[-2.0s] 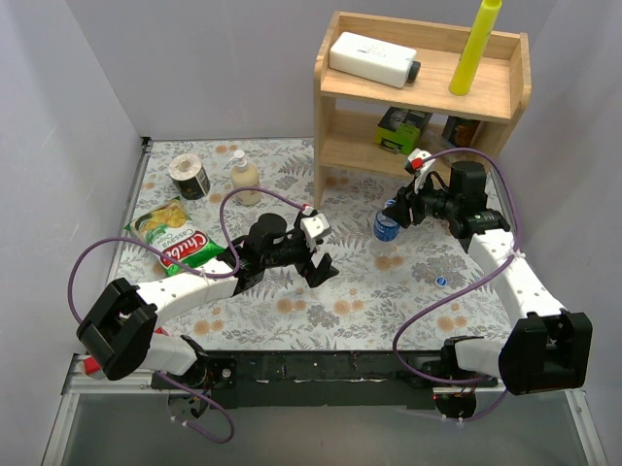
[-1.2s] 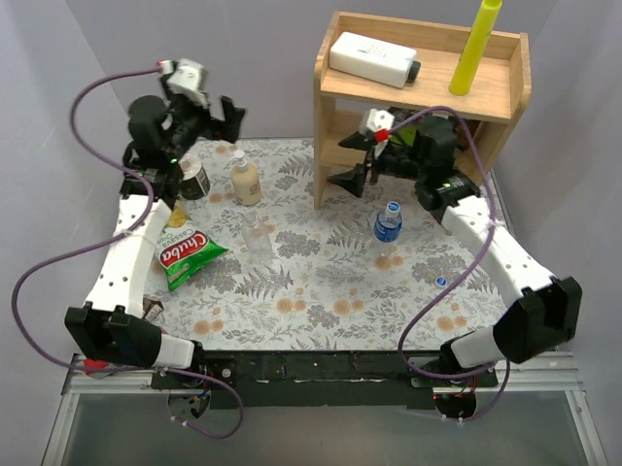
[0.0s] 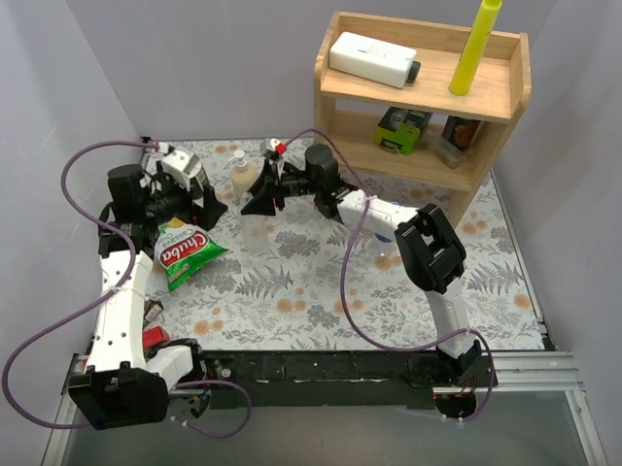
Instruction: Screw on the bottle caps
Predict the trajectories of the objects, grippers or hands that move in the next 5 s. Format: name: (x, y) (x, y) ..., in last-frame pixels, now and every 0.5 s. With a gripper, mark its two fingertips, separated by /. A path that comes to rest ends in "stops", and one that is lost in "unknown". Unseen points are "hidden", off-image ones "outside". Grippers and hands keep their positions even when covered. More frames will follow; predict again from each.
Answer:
clear plastic bottle: (254, 226) (275, 168) (276, 170) (278, 171) (283, 177) (284, 200) (300, 234) (298, 246) (298, 247) (300, 249) (303, 255)
robot's left gripper: (197, 189)/(227, 205) (252, 188)/(273, 213) (270, 174)/(292, 199) (277, 173)/(297, 196) (285, 180)/(297, 196) (293, 212)/(301, 228) (297, 249)/(302, 267) (292, 261)/(297, 277) (292, 264)/(297, 279) (292, 264)/(298, 280) (305, 270)/(306, 290)
robot's right gripper: (242, 208)/(243, 198) (264, 141)/(267, 129) (264, 149)/(268, 140) (265, 149)/(270, 141) (268, 156)/(273, 147) (323, 184)/(333, 153) (422, 286)/(428, 267) (439, 284)/(448, 265) (441, 287)/(447, 269) (440, 283)/(443, 275) (396, 231)/(397, 219)

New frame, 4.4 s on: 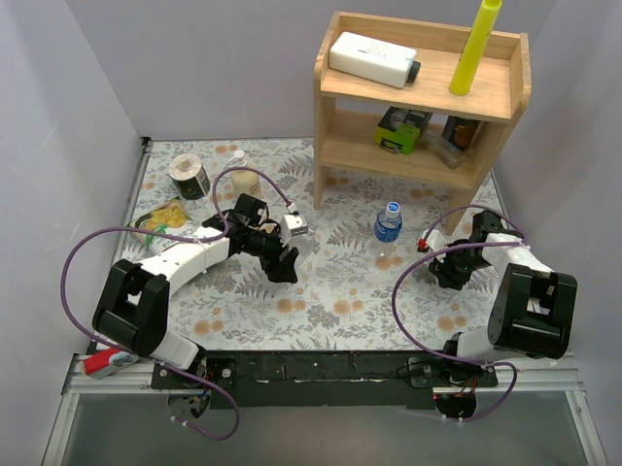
clear plastic bottle: (299, 248) (303, 253) (306, 258) (308, 257) (308, 257) (308, 258) (308, 260) (307, 261) (308, 259) (309, 256) (311, 253)
blue and white bottle cap: hidden hidden (346, 226) (334, 241) (331, 242) (328, 242) (325, 241) (321, 241) hidden hidden (316, 230)
robot's left gripper: (292, 264)/(298, 280) (297, 271)/(299, 290) (318, 259)/(318, 280) (320, 260)/(321, 282) (320, 260)/(321, 282) (321, 261)/(321, 282) (319, 264)/(321, 284) (315, 261)/(320, 281) (314, 260)/(320, 278) (313, 260)/(320, 278) (317, 255)/(323, 274)
robot's right gripper: (440, 285)/(444, 273) (428, 243)/(430, 233) (342, 237)/(339, 225) (334, 250)/(330, 239) (333, 249)/(328, 238) (332, 250)/(327, 239) (330, 252)/(325, 241) (324, 251)/(320, 240) (322, 246)/(320, 236) (319, 243)/(320, 233) (330, 248)/(334, 218)

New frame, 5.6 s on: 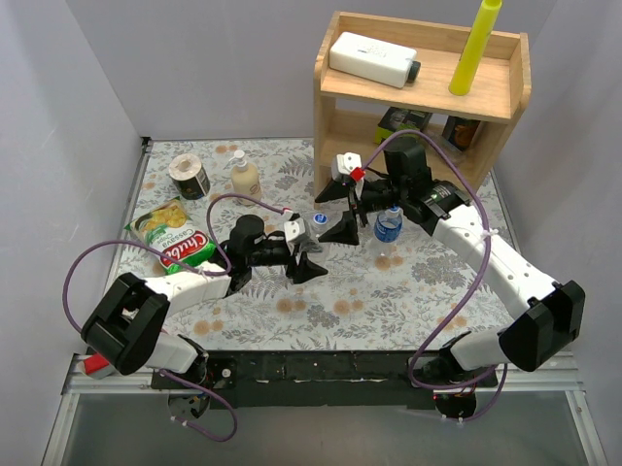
clear plastic bottle: (311, 245) (312, 243) (312, 241) (311, 235) (310, 230) (312, 228) (314, 226) (317, 223) (317, 221) (316, 221) (314, 228)
blue and white bottle cap: (320, 219) (323, 217) (322, 214) (318, 208) (314, 202) (316, 199) (322, 198) (332, 194) (332, 193) (333, 192) (337, 208)
robot's left gripper: (324, 252)/(328, 270) (325, 251)/(329, 269) (325, 248)/(330, 266) (323, 244)/(329, 260) (315, 235)/(323, 249) (319, 236)/(325, 253) (321, 237)/(327, 252) (325, 232)/(330, 248) (325, 232)/(329, 248) (323, 231)/(328, 246) (318, 235)/(322, 253)
robot's right gripper: (317, 238)/(315, 202) (313, 243)/(306, 208) (312, 245)/(307, 212) (313, 240)/(312, 206) (327, 250)/(328, 221) (313, 217)/(312, 184) (306, 226)/(303, 194) (313, 223)/(315, 190) (313, 220)/(315, 189) (313, 218)/(317, 188) (323, 187)/(324, 152)

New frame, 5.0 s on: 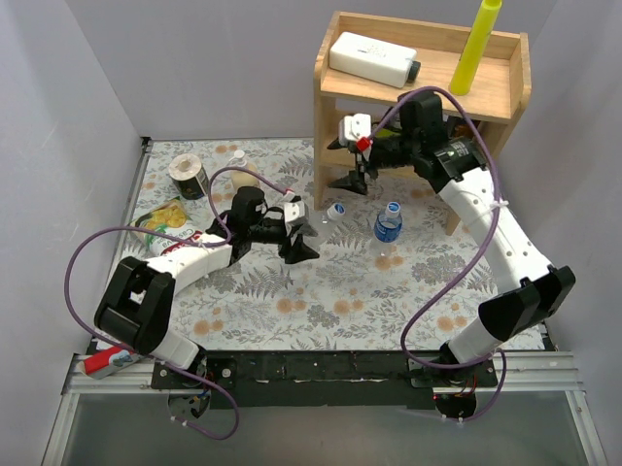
clear plastic bottle: (314, 228) (311, 237) (308, 242) (304, 236) (304, 228) (305, 228) (308, 237) (308, 236) (304, 221) (297, 213) (302, 215)
blue and white bottle cap: (337, 210) hidden hidden (325, 219) (327, 213) (331, 219) (332, 230) (333, 227) (321, 199) (310, 184) (315, 184)
robot's left gripper: (318, 236)/(320, 255) (312, 246)/(311, 266) (312, 247)/(311, 267) (301, 232)/(307, 251) (302, 232)/(308, 251) (304, 243)/(302, 261) (308, 247)/(305, 266) (310, 244)/(309, 263) (308, 232)/(318, 248) (310, 226)/(315, 242) (313, 228)/(316, 244)
robot's right gripper: (327, 185)/(326, 150) (348, 248)/(333, 225) (340, 243)/(332, 231) (323, 221)/(324, 213) (322, 207)/(331, 194) (344, 241)/(337, 212) (338, 245)/(329, 222) (331, 236)/(328, 224) (325, 206)/(330, 196) (330, 202)/(333, 178) (316, 193)/(316, 175)

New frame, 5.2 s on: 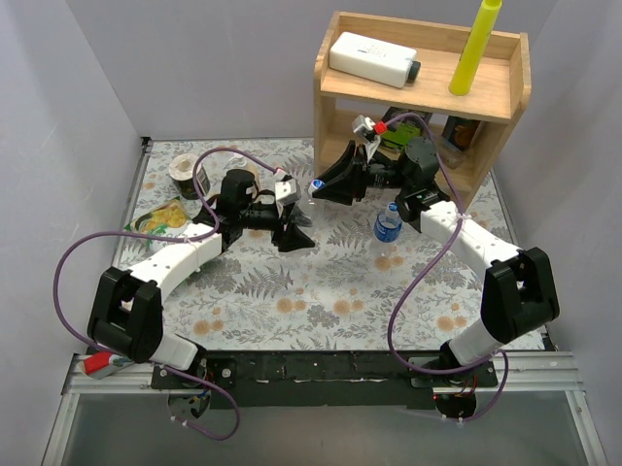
clear plastic bottle: (304, 216) (306, 213) (308, 212) (309, 213) (309, 217) (308, 217) (307, 214) (308, 213) (311, 217) (317, 223) (322, 232)
blue and white bottle cap: (317, 184) (317, 183) (318, 183) (319, 185) (320, 189) (318, 188) (315, 185) (315, 183) (317, 185) (320, 190) (323, 203)
robot's left gripper: (313, 227)/(316, 243) (316, 224)/(323, 240) (306, 214)/(320, 227) (311, 213)/(317, 230) (316, 231)/(317, 248) (315, 231)/(316, 248) (317, 226)/(323, 242) (316, 225)/(323, 241) (313, 223)/(324, 242) (270, 242)/(290, 267) (261, 255)/(281, 280)
robot's right gripper: (313, 191)/(313, 181) (309, 190)/(311, 182) (312, 183)/(317, 178) (325, 202)/(327, 176) (321, 199)/(319, 177) (316, 192)/(315, 184) (315, 186)/(316, 182) (313, 187)/(315, 179) (313, 188)/(314, 182) (318, 194)/(319, 187) (321, 208)/(322, 200)

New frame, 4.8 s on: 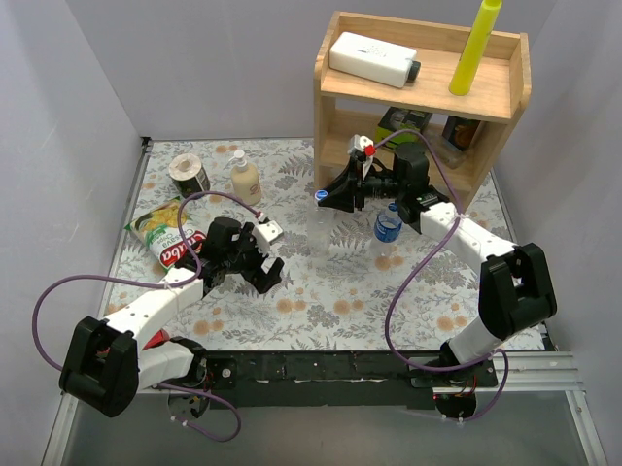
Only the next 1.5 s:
blue and white bottle cap: (321, 195) (323, 208) stops
robot's right gripper: (319, 200)/(320, 193) (321, 213)/(322, 205) (321, 219)/(324, 202) (325, 221)/(331, 196)

